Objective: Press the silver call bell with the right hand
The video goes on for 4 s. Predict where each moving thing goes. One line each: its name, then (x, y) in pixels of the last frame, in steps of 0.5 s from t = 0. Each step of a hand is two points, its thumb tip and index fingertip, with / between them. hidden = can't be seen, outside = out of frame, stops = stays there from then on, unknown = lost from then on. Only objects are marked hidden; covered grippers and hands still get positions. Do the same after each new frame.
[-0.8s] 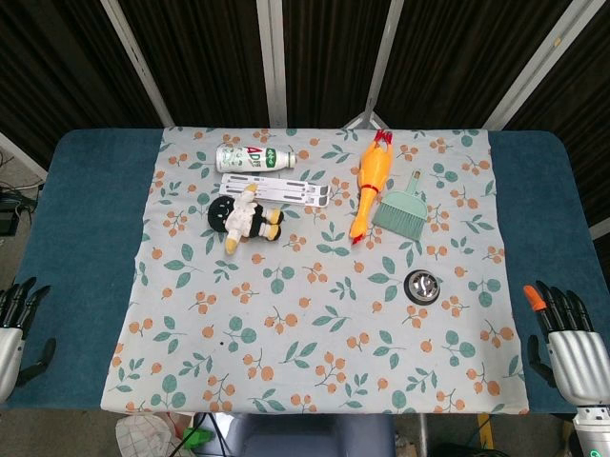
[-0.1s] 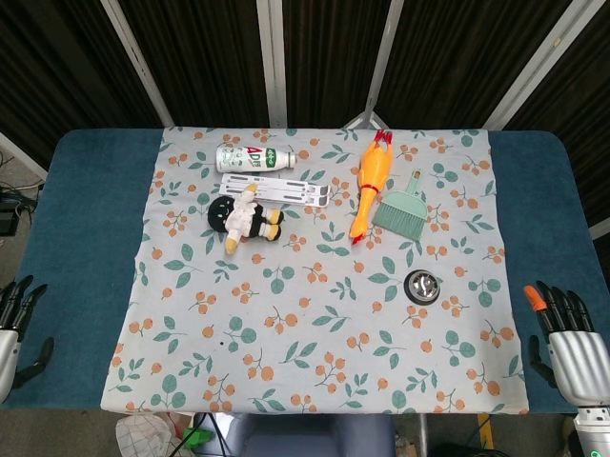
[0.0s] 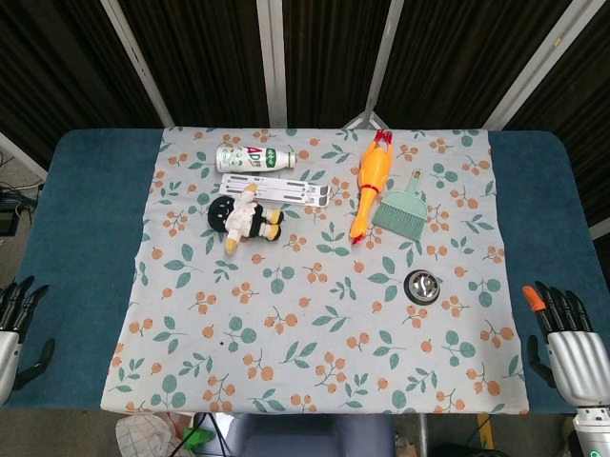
right robot hand: (532, 337)/(526, 288) (507, 334)/(498, 288) (452, 305)/(438, 265) (421, 296)/(404, 258) (417, 298)/(400, 261) (416, 297)/(398, 260) (431, 294)/(413, 253) (482, 313)/(465, 263) (521, 343)/(506, 288)

